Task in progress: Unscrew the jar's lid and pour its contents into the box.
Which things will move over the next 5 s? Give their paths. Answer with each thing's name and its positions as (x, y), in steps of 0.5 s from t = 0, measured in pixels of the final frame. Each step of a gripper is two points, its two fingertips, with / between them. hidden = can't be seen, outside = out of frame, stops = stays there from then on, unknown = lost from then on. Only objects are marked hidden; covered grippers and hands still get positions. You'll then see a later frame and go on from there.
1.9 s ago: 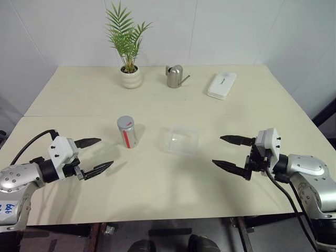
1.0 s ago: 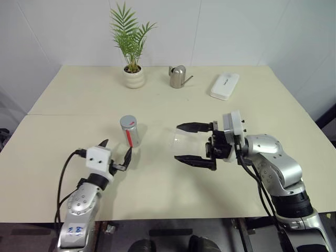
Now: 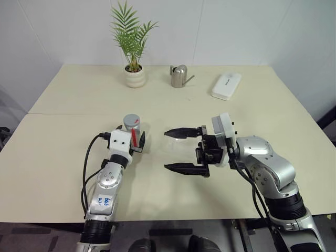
silver jar with red stripe: (133, 132) (133, 132) (133, 132) (129, 127) (146, 138) (152, 143) (151, 142) (149, 141) (147, 139) (152, 142) (153, 142)
gray jar lid with red mark: (132, 121) (132, 121) (132, 121) (127, 116) (143, 127) (150, 131) (149, 130) (147, 129) (145, 127) (150, 129) (151, 129)
left gripper: (122, 125)/(144, 131) (123, 124)/(143, 128) (125, 123)/(140, 125) (119, 119)/(138, 123) (141, 128)/(152, 140) (150, 132)/(158, 147) (149, 132)/(157, 146) (149, 130)/(156, 144) (148, 128)/(155, 142) (152, 131)/(159, 146) (154, 131)/(161, 146)
right gripper: (164, 134)/(164, 166) (164, 135)/(165, 166) (165, 136)/(165, 167) (166, 124)/(160, 150) (156, 119)/(147, 143) (150, 118)/(140, 139) (148, 121)/(143, 139) (152, 118)/(152, 142) (155, 114)/(161, 144) (144, 112)/(141, 138) (142, 110)/(139, 137)

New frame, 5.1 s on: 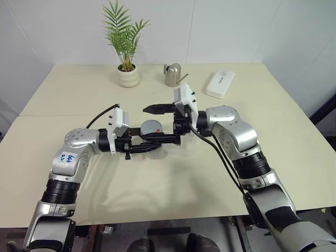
silver jar with red stripe: (153, 142) (152, 142) (154, 145) (154, 144) (152, 143) (151, 146) (152, 145) (152, 145) (152, 145) (146, 140) (146, 133)
gray jar lid with red mark: (151, 129) (150, 129) (151, 132) (151, 131) (150, 130) (149, 133) (150, 132) (150, 132) (159, 107) (235, 128) (239, 139)
left gripper: (154, 131)/(161, 145) (153, 131)/(161, 145) (155, 134)/(162, 148) (155, 133)/(162, 148) (153, 132)/(160, 146) (152, 135)/(159, 150) (153, 135)/(159, 149) (153, 134)/(160, 149) (153, 134)/(161, 150) (147, 131)/(155, 144) (146, 124)/(154, 136)
right gripper: (142, 110)/(140, 137) (184, 101)/(180, 122) (154, 113)/(150, 138) (145, 115)/(142, 140) (155, 110)/(154, 135) (168, 105)/(167, 130) (153, 112)/(152, 138) (141, 120)/(139, 142) (151, 96)/(148, 112) (234, 121)/(224, 129) (227, 125)/(218, 139)

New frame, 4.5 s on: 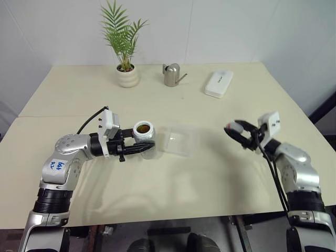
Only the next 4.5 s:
silver jar with red stripe: (146, 140) (146, 133) (145, 126) (159, 109) (180, 98) (181, 106) (144, 114) (106, 122) (97, 130) (94, 131)
gray jar lid with red mark: (235, 128) (239, 139) (243, 150) (248, 153) (248, 153) (248, 153) (247, 153) (246, 153) (246, 153) (244, 152)
left gripper: (147, 131)/(155, 144) (146, 124)/(154, 136) (145, 117)/(153, 129) (157, 104)/(167, 115) (182, 95)/(190, 98) (184, 103)/(191, 107) (141, 110)/(153, 113) (98, 117)/(114, 119) (87, 127)/(110, 132) (75, 142)/(98, 149)
right gripper: (234, 121)/(224, 129) (227, 125)/(218, 139) (219, 129)/(213, 150) (222, 131)/(214, 151) (225, 127)/(214, 144) (223, 127)/(212, 142) (221, 132)/(211, 149) (219, 137)/(211, 156) (214, 139)/(207, 160) (209, 138)/(203, 160)

